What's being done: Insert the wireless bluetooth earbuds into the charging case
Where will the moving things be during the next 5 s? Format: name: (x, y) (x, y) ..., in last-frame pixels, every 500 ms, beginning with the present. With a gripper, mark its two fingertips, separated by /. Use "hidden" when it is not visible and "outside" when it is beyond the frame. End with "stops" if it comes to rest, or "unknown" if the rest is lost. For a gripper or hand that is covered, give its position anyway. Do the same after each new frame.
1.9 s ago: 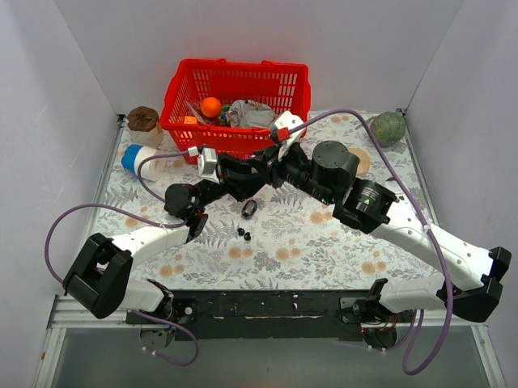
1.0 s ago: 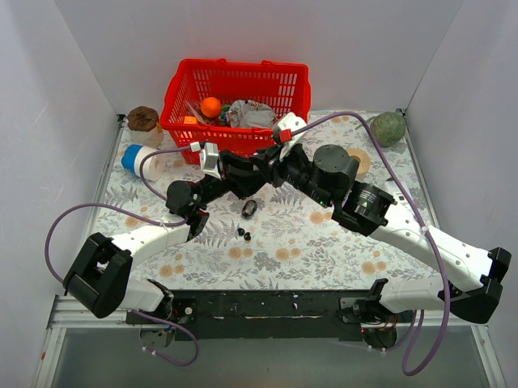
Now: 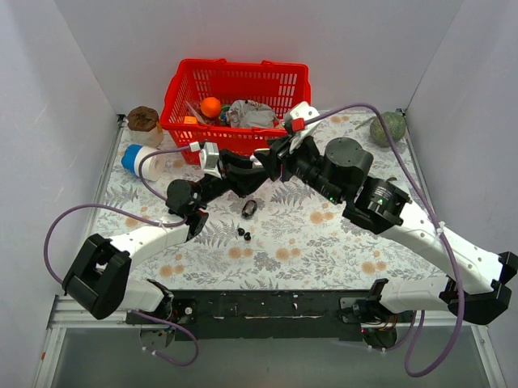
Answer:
white charging case: (257, 159) (258, 158) (258, 157) (258, 157) (258, 157) (258, 158) (257, 155) (256, 161) (252, 189) (252, 186) (251, 184)
robot's left gripper: (272, 161)/(275, 169) (269, 158)/(273, 166) (268, 157)/(273, 164) (268, 157)/(272, 164) (267, 156)/(271, 163) (267, 155)/(271, 162) (265, 154)/(269, 161) (264, 162)/(268, 170) (262, 194)/(262, 204) (262, 192)/(262, 201) (260, 181)/(262, 190)
robot's right gripper: (254, 151)/(266, 141) (246, 138)/(270, 122) (243, 153)/(270, 134) (244, 151)/(272, 134) (247, 155)/(275, 138) (251, 157)/(279, 141) (261, 156)/(290, 140) (279, 145)/(290, 140) (267, 136)/(267, 136) (250, 167)/(250, 167) (251, 172)/(251, 172)

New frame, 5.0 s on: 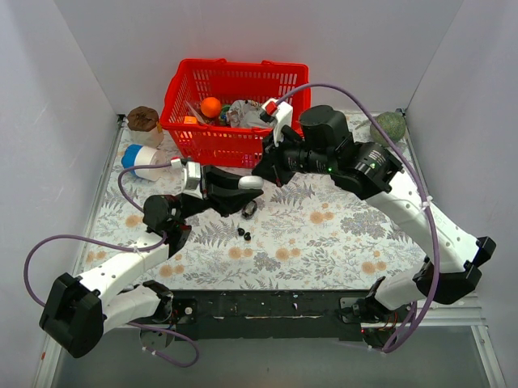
white charging case: (251, 183) (228, 166) (222, 193) (222, 194) hidden hidden hidden (222, 194) stops
robot's left gripper: (260, 180)/(262, 190) (233, 168)/(239, 171) (221, 199)/(226, 197) (217, 202)/(228, 197) (192, 196)/(216, 184) (223, 205)/(242, 194) (237, 212)/(249, 208) (226, 221)/(236, 217) (218, 220)/(232, 214) (217, 223)/(232, 217) (217, 226)/(233, 219)
robot's right gripper: (252, 172)/(252, 172) (290, 190)/(290, 190) (287, 216)/(287, 216) (287, 219)/(287, 219) (284, 219)/(289, 216) (281, 220)/(290, 215) (290, 222)/(290, 222) (262, 201)/(262, 201) (255, 194)/(255, 194) (257, 203)/(257, 203) (262, 201)/(262, 201)

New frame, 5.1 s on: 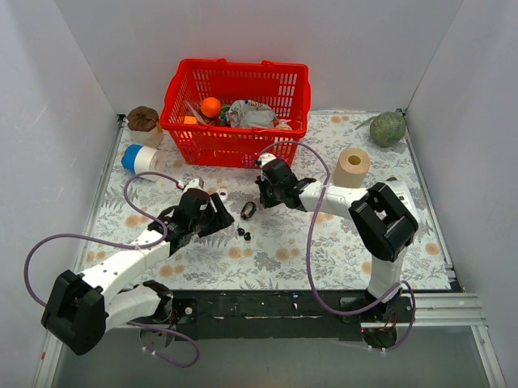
robot's right gripper: (261, 200)/(261, 200) (263, 203)/(263, 203) (262, 209)/(262, 209) (259, 208)/(259, 208) (251, 216)/(251, 216) (242, 215)/(242, 215) (244, 196)/(244, 196) (248, 192)/(248, 192) (250, 198)/(250, 198) (255, 207)/(255, 207) (252, 195)/(252, 195)

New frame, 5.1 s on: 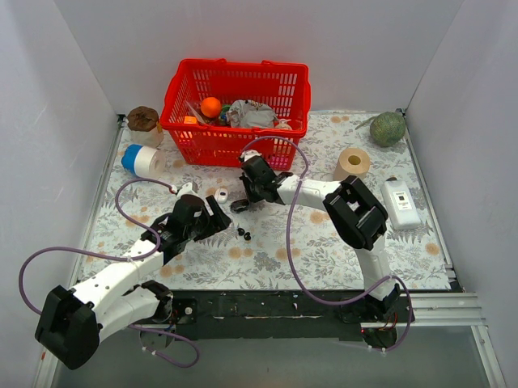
robot's left gripper: (212, 228)/(230, 219) (211, 230)/(230, 221) (211, 230)/(231, 222) (227, 209)/(250, 215) (232, 203)/(253, 213) (229, 207)/(250, 218) (232, 206)/(250, 216) (231, 205)/(251, 217) (232, 208)/(248, 218) (232, 202)/(249, 213) (239, 204)/(252, 222)
robot's right gripper: (251, 195)/(251, 195) (246, 197)/(246, 197) (252, 207)/(252, 207) (283, 204)/(285, 203) (293, 216)/(296, 215) (294, 223)/(297, 222) (295, 224)/(297, 223) (295, 225)/(297, 224) (295, 225)/(297, 224) (287, 211)/(299, 207) (259, 195)/(276, 184)

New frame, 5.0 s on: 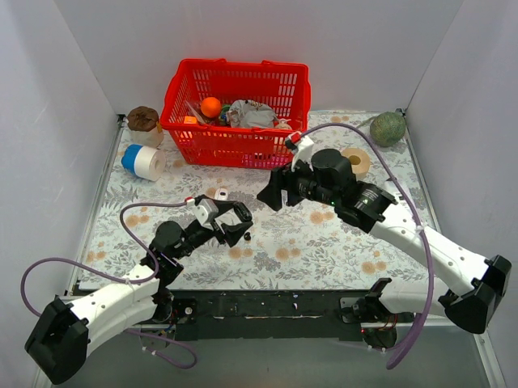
black charging case: (242, 213) (244, 215) (244, 215) (244, 215) (246, 214) (250, 210) (263, 200) (272, 196) (264, 208) (258, 213) (256, 211)
robot's left gripper: (239, 204)/(253, 222) (243, 207)/(256, 227) (241, 206)/(255, 227) (240, 205)/(254, 226) (240, 205)/(254, 226) (239, 202)/(254, 222) (240, 189)/(262, 211) (252, 193)/(262, 222) (262, 199)/(263, 226) (261, 203)/(261, 228) (261, 209)/(261, 222)
robot's right gripper: (257, 196)/(275, 185) (240, 212)/(257, 200) (242, 213)/(259, 202) (249, 205)/(268, 195) (248, 208)/(257, 202) (251, 204)/(251, 204) (260, 186)/(260, 186) (275, 188)/(275, 188) (264, 202)/(264, 202) (257, 203)/(257, 203) (254, 203)/(254, 203)

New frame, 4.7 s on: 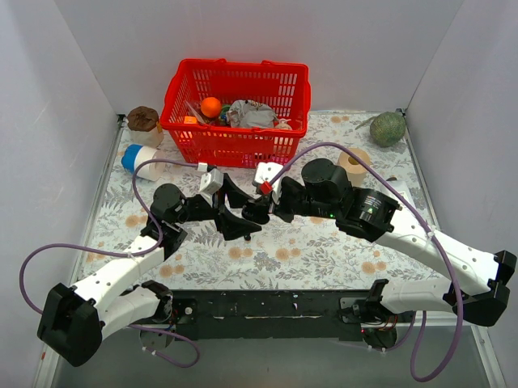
black charging case: (256, 213) (256, 209) (244, 209) (228, 207) (218, 207) (216, 208) (215, 209) (215, 209) (215, 209) (215, 209) (228, 206)
robot's left gripper: (261, 205)/(261, 227) (261, 212)/(261, 221) (254, 211)/(256, 220) (231, 208)/(235, 215) (222, 209)/(228, 215) (221, 209)/(227, 216) (221, 210)/(226, 216) (221, 210)/(226, 216) (221, 210)/(226, 216) (221, 210)/(227, 216) (225, 208)/(230, 214)
robot's right gripper: (255, 203)/(255, 203) (254, 201)/(254, 201) (256, 194)/(270, 172) (263, 233)/(272, 224) (252, 235)/(259, 229) (244, 231)/(250, 226) (240, 238)/(245, 233) (242, 237)/(249, 232) (248, 233)/(252, 230) (254, 230)/(256, 229) (265, 203)/(266, 203)

